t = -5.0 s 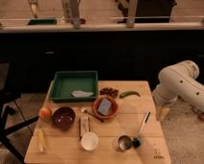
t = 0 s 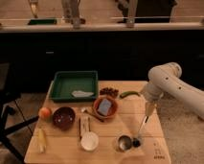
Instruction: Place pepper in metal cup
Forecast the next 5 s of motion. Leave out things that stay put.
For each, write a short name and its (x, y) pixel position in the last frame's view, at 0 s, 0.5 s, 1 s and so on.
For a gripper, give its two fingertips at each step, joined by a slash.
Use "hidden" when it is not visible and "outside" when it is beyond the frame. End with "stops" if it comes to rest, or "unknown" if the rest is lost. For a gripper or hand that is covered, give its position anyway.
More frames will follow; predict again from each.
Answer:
robot's right gripper: (147, 115)/(139, 95) (145, 115)/(138, 95) (142, 113)/(136, 94) (139, 112)/(134, 93) (136, 111)/(132, 92) (133, 110)/(129, 92) (129, 110)/(126, 92) (127, 111)/(124, 93) (124, 111)/(122, 94) (121, 108)/(121, 101) (119, 105)/(118, 103)

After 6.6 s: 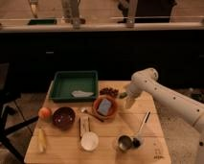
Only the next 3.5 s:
robot's right gripper: (126, 107)/(123, 89) (128, 105)/(126, 87) (130, 105)/(127, 88) (130, 105)/(127, 89) (129, 105)/(126, 90) (128, 106)/(124, 91) (128, 107)/(124, 91) (128, 108)/(125, 93)

